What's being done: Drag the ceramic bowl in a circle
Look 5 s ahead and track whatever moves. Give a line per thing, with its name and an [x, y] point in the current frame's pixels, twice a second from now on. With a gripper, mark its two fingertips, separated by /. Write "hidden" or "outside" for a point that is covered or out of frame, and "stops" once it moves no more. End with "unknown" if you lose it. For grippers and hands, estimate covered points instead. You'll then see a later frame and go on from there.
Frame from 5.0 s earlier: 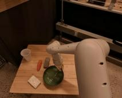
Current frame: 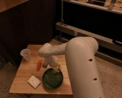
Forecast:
green ceramic bowl: [53, 79] [46, 79] [43, 78] [43, 75] [46, 71] [51, 67] [55, 67] [58, 68] [58, 71] [55, 74] [51, 79]
white rectangular sponge: [34, 82] [31, 82] [29, 82] stops
gray rectangular block: [46, 62] [46, 62] hidden hidden hidden [47, 60] stops
robot's right gripper: [59, 71]/[59, 72] [53, 70]/[53, 71] [50, 70]/[50, 70] [49, 68]/[49, 69] [52, 65]/[51, 65] [57, 62]/[57, 62] [62, 62]/[62, 62] [68, 62]/[66, 63] [66, 66]/[65, 66] [64, 68]/[64, 69] [60, 73]/[59, 73]

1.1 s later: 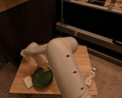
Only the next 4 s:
green ceramic bowl: [43, 78] [43, 75] [47, 70] [51, 67] [56, 67] [58, 68] [57, 71] [55, 75] [51, 79]
robot's right gripper: [49, 70]/[48, 70] [50, 67]/[49, 68] [53, 64]/[52, 64] [58, 62]/[58, 62] [64, 62]/[63, 62] [68, 63]/[67, 63] [66, 66]/[65, 67] [64, 69]/[63, 70] [58, 72]/[58, 73]

